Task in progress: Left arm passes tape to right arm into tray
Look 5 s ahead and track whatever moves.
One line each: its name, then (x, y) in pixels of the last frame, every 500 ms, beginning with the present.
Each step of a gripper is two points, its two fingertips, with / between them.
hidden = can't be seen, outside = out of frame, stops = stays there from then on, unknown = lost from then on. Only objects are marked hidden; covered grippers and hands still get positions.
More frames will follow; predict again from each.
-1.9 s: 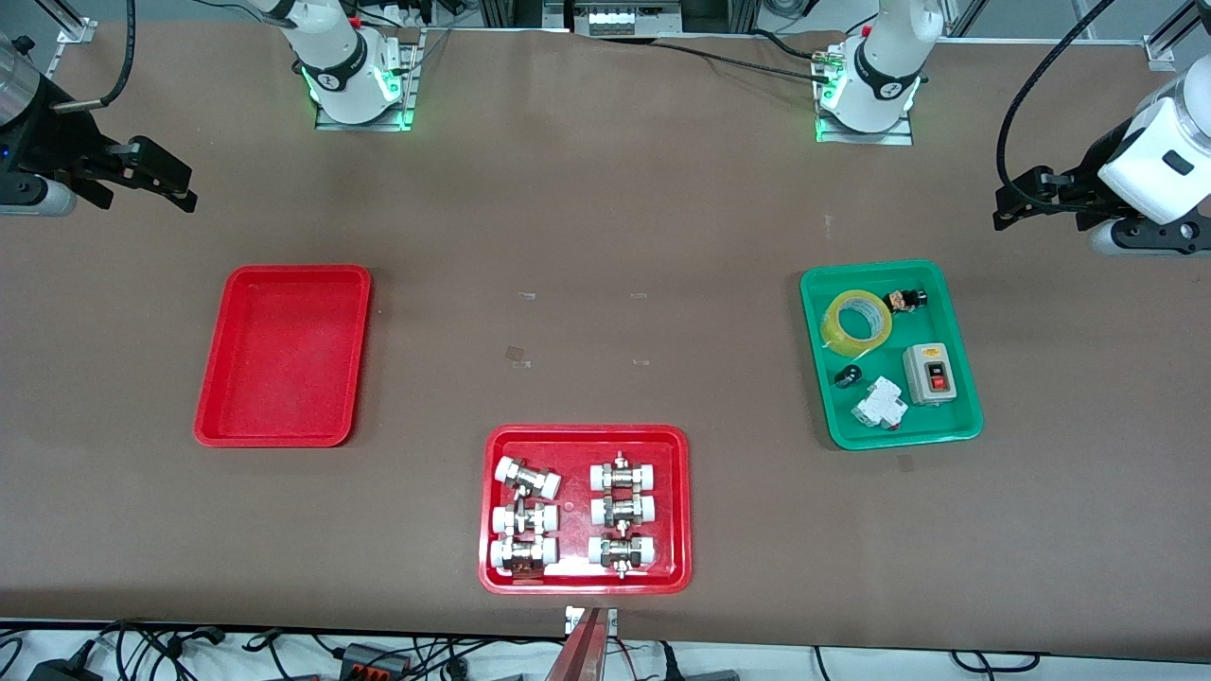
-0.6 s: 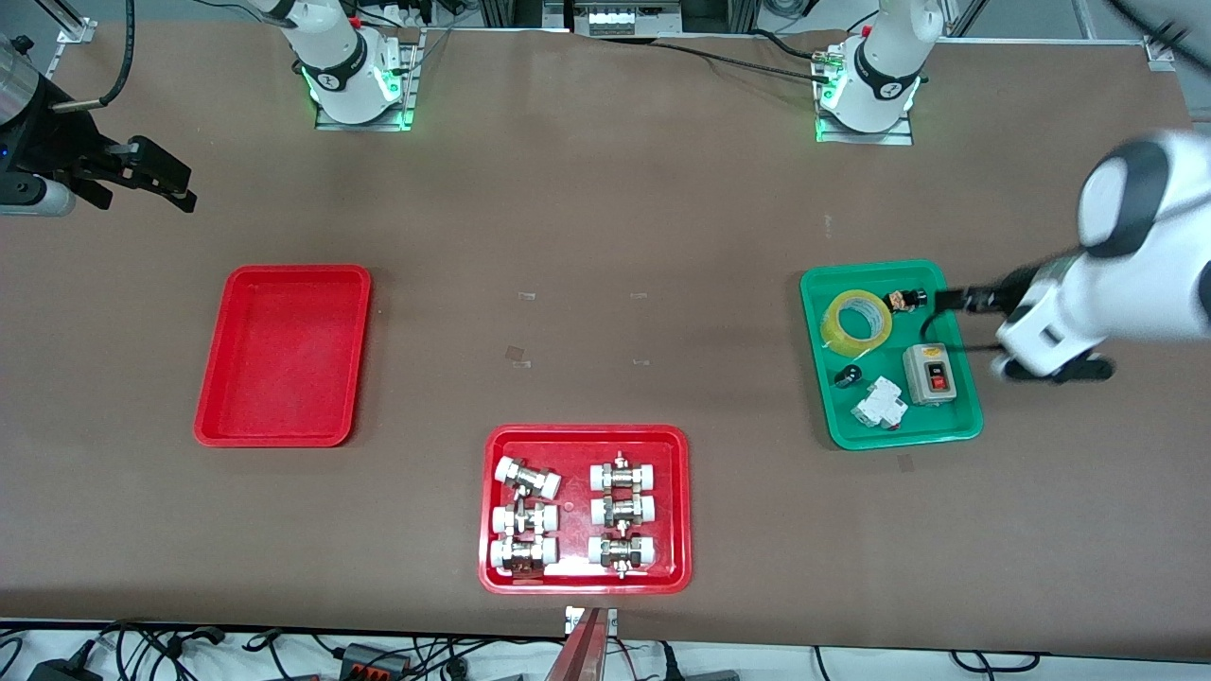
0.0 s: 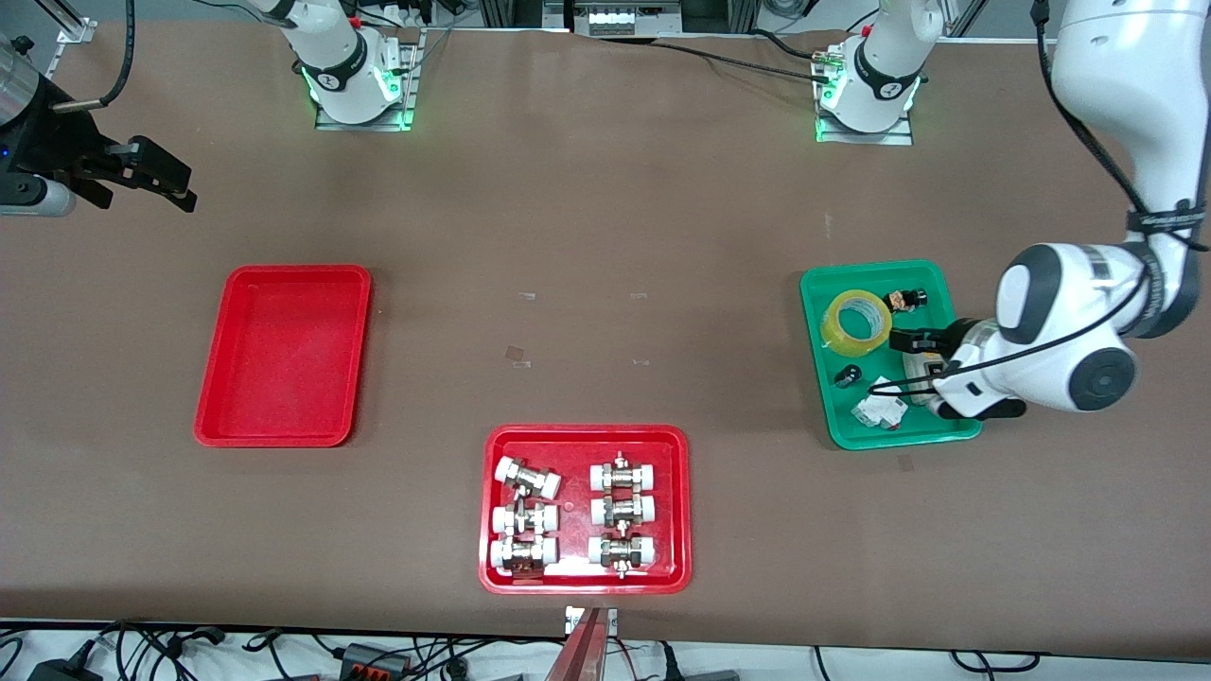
yellow tape roll: (855, 322) (855, 322) (855, 322) (853, 322) (850, 318) (895, 297) (892, 266) (753, 265) (623, 292) (554, 315) (513, 304)
robot's left gripper: (891, 335)/(944, 333) (865, 325)/(915, 323) (853, 316)/(901, 315) (856, 314)/(888, 313) (867, 313)/(879, 313) (907, 303)/(920, 304) (945, 265)/(959, 269) (786, 258)/(800, 264) (628, 296)/(642, 299) (574, 314)/(587, 314) (540, 308)/(551, 311)
robot's right gripper: (111, 201)/(189, 205) (112, 202)/(189, 205) (111, 201)/(188, 205) (110, 201)/(188, 205) (110, 201)/(188, 205) (108, 201)/(185, 205) (106, 201)/(184, 205) (107, 196)/(185, 200) (169, 182)/(233, 178) (233, 217)/(276, 203) (327, 273)/(362, 252)

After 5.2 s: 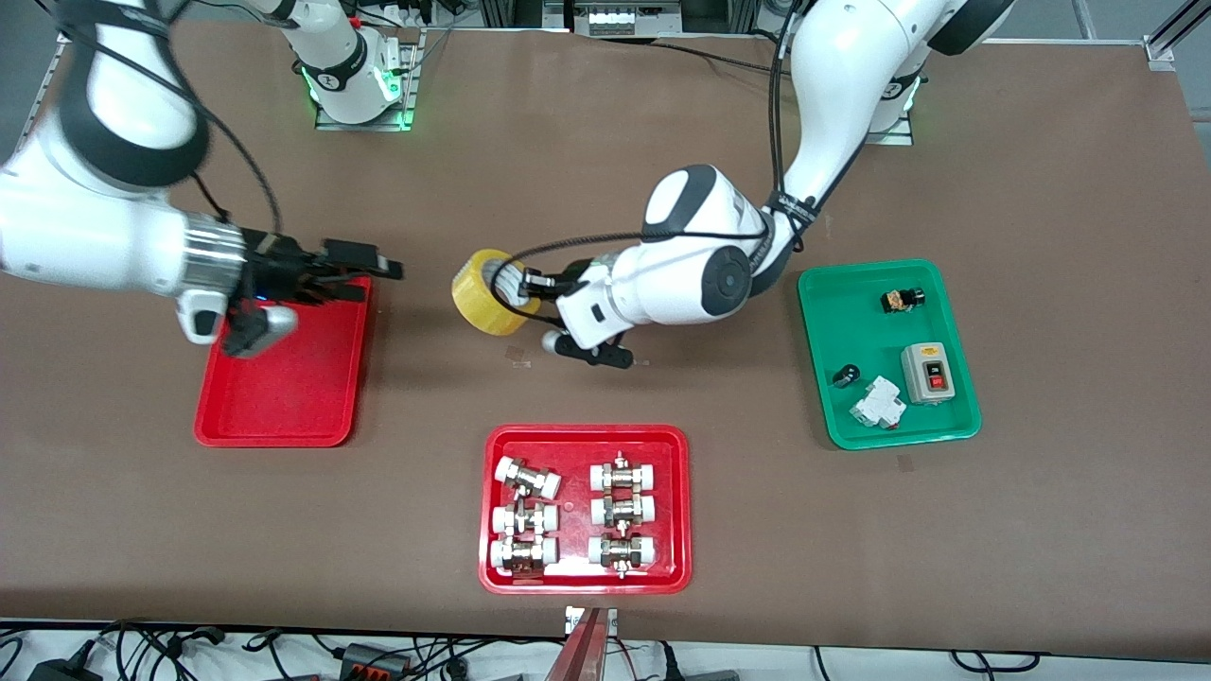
yellow tape roll: (492, 291) (482, 282) (482, 286) (484, 286) (484, 288) (463, 294) (417, 302) (367, 312) (317, 323) (288, 335) (278, 350)
robot's left gripper: (517, 291)/(529, 295) (504, 281)/(516, 285) (506, 284)/(518, 288) (508, 286)/(519, 290) (507, 287)/(520, 291) (531, 305)/(568, 315) (789, 319)/(836, 344) (919, 264)/(976, 295) (942, 205)/(1009, 231) (987, 216)/(1060, 234) (1009, 232)/(1088, 244)
robot's right gripper: (365, 294)/(401, 273) (422, 304)/(459, 282) (436, 297)/(474, 274) (452, 296)/(487, 275) (458, 294)/(482, 280) (445, 299)/(468, 284) (369, 299)/(391, 287) (285, 311)/(296, 302) (276, 317)/(285, 307) (247, 338)/(261, 318) (226, 352)/(245, 327)

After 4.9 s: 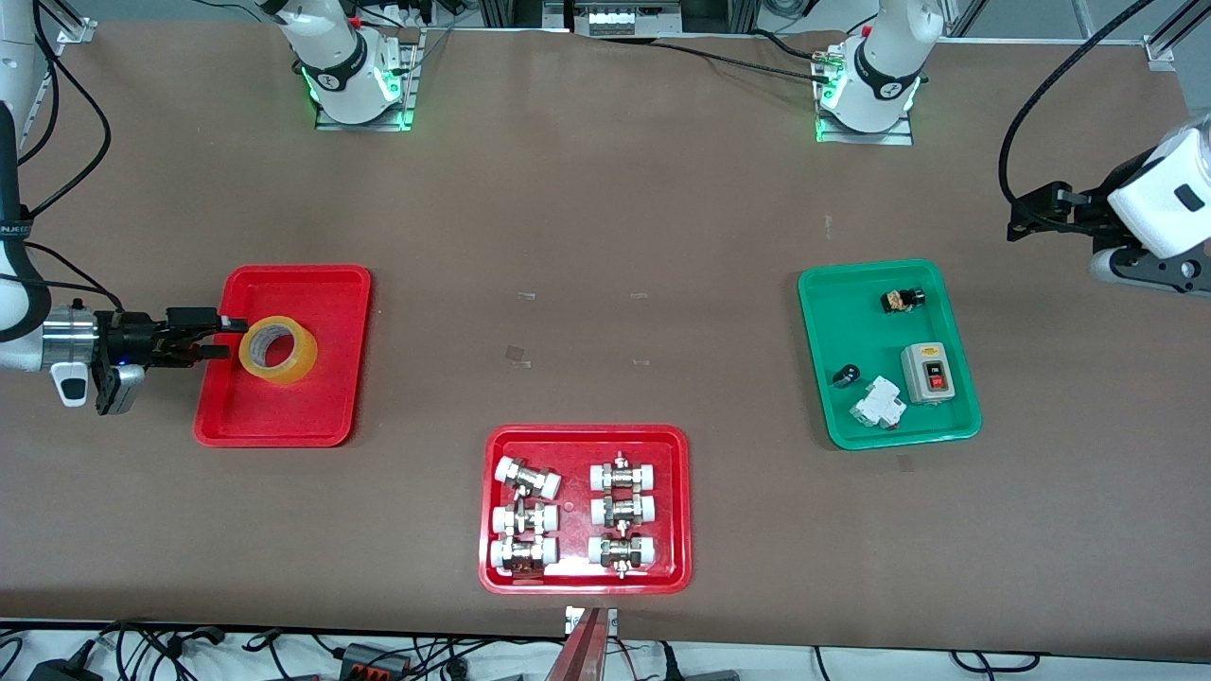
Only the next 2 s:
robot's right gripper: (228, 350)/(246, 326) (189, 347)/(227, 320) (137, 286)/(201, 270) (103, 194)/(180, 193) (80, 159)/(159, 163)

